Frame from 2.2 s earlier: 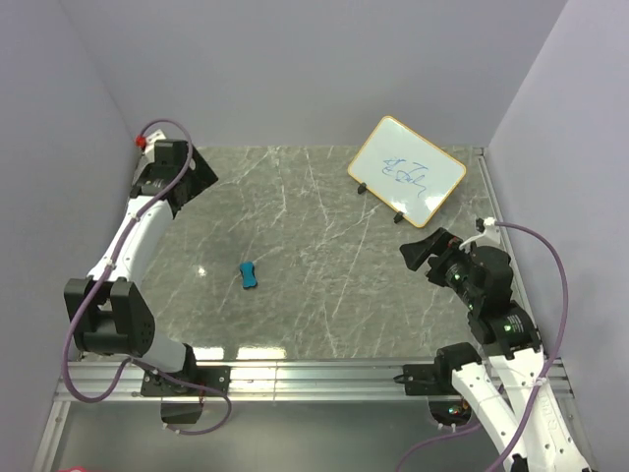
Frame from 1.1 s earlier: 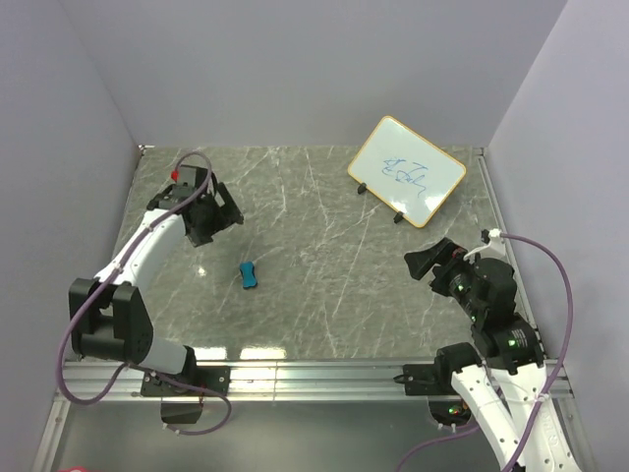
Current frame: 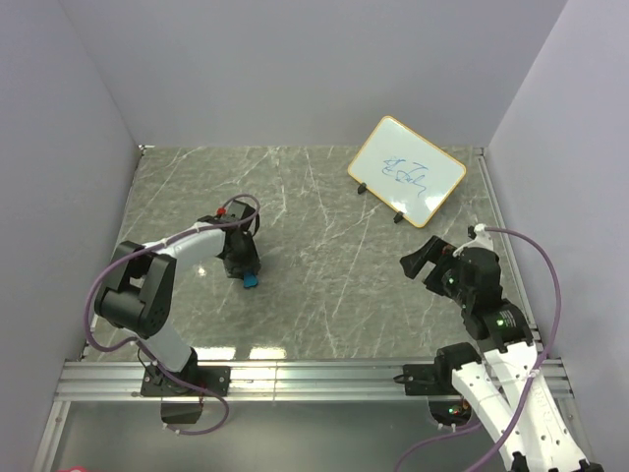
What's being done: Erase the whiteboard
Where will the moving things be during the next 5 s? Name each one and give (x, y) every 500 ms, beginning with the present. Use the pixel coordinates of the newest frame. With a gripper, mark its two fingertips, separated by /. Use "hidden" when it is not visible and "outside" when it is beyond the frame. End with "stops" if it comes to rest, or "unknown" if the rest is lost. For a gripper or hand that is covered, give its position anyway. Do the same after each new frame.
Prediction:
blue eraser: (249, 275) (252, 261) (255, 245) (253, 248) (250, 251) (246, 260) (246, 262) (245, 264) (246, 265) (249, 261) (251, 257)
yellow-framed whiteboard: (407, 171) (407, 171) (407, 171) (407, 171) (407, 171) (407, 170) (404, 163) (389, 168) (340, 194) (303, 216) (299, 218)
wire stand with black feet: (392, 191) (392, 191) (392, 191) (392, 191) (392, 191) (391, 189) (387, 181) (375, 187) (331, 214) (299, 238) (298, 242)
robot's left gripper: (243, 277)/(255, 272) (252, 258)/(253, 258) (257, 238)/(259, 237) (254, 245)/(255, 245) (250, 247)/(251, 246) (245, 257)/(246, 257) (245, 258)/(247, 258) (245, 261)/(246, 260) (246, 263)/(248, 262) (249, 258)/(251, 257) (251, 252)/(253, 252)
robot's right gripper: (403, 259)/(429, 273) (380, 202)/(402, 220) (432, 168)/(449, 191) (439, 179)/(457, 201) (432, 181)/(448, 200) (439, 175)/(447, 189) (431, 167)/(432, 167) (416, 171)/(416, 171) (363, 207)/(363, 207) (332, 233)/(333, 233) (316, 223)/(330, 227)

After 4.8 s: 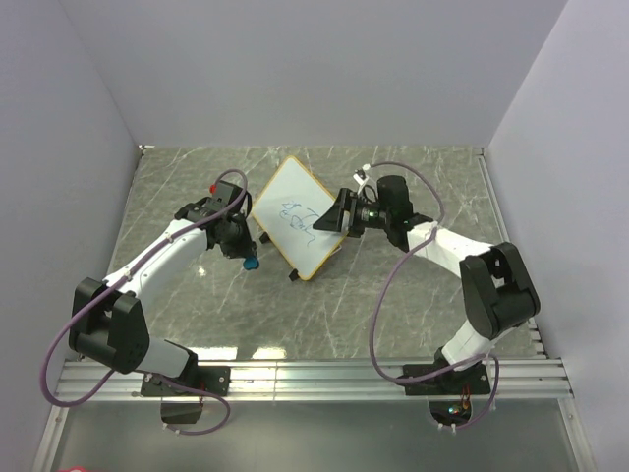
blue eraser: (251, 258) (252, 255) (251, 259) (253, 259) (254, 260) (256, 257) (257, 255) (258, 255) (258, 255) (258, 254) (262, 251)
yellow-framed whiteboard: (299, 218) (300, 218) (299, 216) (300, 217) (299, 218) (295, 194) (304, 219) (318, 205) (321, 203) (316, 217) (308, 220)
robot's right gripper: (315, 225)/(327, 230) (322, 218)/(337, 221) (335, 225)/(350, 228) (333, 213)/(338, 214) (326, 219)/(326, 219) (324, 199)/(324, 199) (331, 212)/(331, 212) (344, 207)/(344, 207) (349, 205)/(349, 205) (343, 217)/(343, 217) (335, 218)/(335, 218)

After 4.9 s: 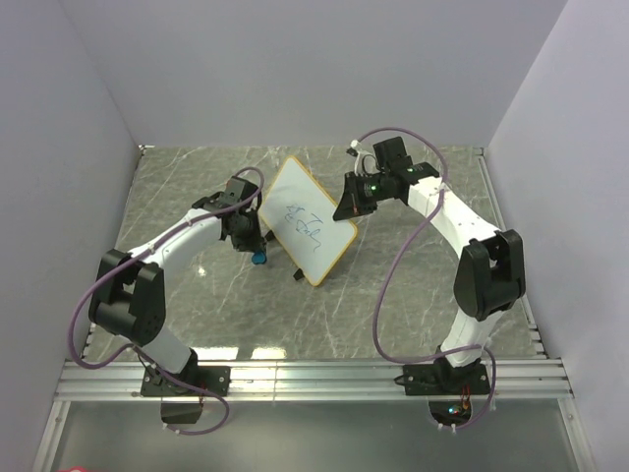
blue eraser: (259, 253) (279, 236) (292, 226) (276, 214) (290, 223) (291, 225) (293, 236) (286, 230) (301, 247) (300, 246) (288, 236)
robot's left gripper: (260, 249)/(261, 249) (280, 234)/(281, 233) (293, 224)/(294, 224) (274, 212)/(275, 211) (296, 223)/(297, 223) (290, 220)/(291, 220) (296, 235)/(297, 235) (288, 230)/(289, 230) (300, 241)/(301, 241) (312, 256)/(312, 256) (289, 234)/(290, 234)

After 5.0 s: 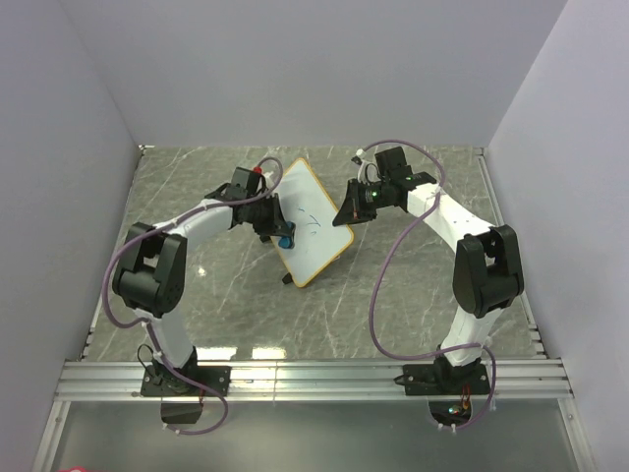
blue eraser: (287, 235) (301, 262) (293, 274) (309, 233) (299, 225) (313, 231) (287, 203) (290, 202) (308, 207) (258, 197) (232, 231)
robot's left gripper: (290, 235)/(291, 235) (303, 262)/(304, 262) (297, 273)/(298, 273) (311, 230)/(312, 230) (292, 221)/(293, 221) (317, 230)/(318, 230) (285, 194)/(286, 194) (287, 203)/(288, 203) (311, 206)/(312, 206) (257, 197)/(258, 197) (231, 230)/(232, 229)
robot's right gripper: (334, 224)/(334, 224) (334, 225)/(334, 225) (334, 224)/(334, 224) (334, 224)/(334, 224) (334, 224)/(334, 224) (333, 224)/(333, 224) (333, 223)/(333, 223) (333, 224)/(333, 224) (333, 224)/(333, 224) (333, 225)/(333, 225) (326, 233)/(340, 236)

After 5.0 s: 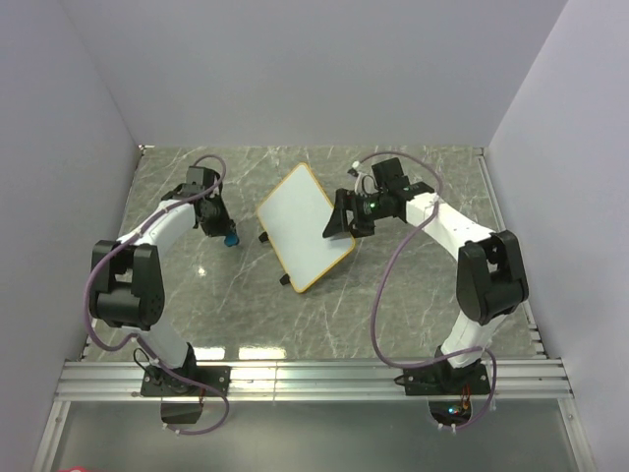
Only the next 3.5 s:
blue eraser: (230, 234) (231, 249) (240, 252) stops
robot's left gripper: (231, 232)/(232, 231) (220, 251)/(234, 245) (211, 255)/(240, 243) (211, 243)/(241, 228) (235, 241)/(266, 229) (228, 225)/(260, 213) (203, 234)/(232, 223) (207, 263)/(239, 253)
robot's right gripper: (324, 235)/(341, 238) (323, 232)/(343, 234) (338, 234)/(362, 235) (355, 245)/(378, 245) (375, 270)/(394, 266) (379, 290)/(398, 286) (386, 304)/(407, 297) (392, 311)/(413, 304)

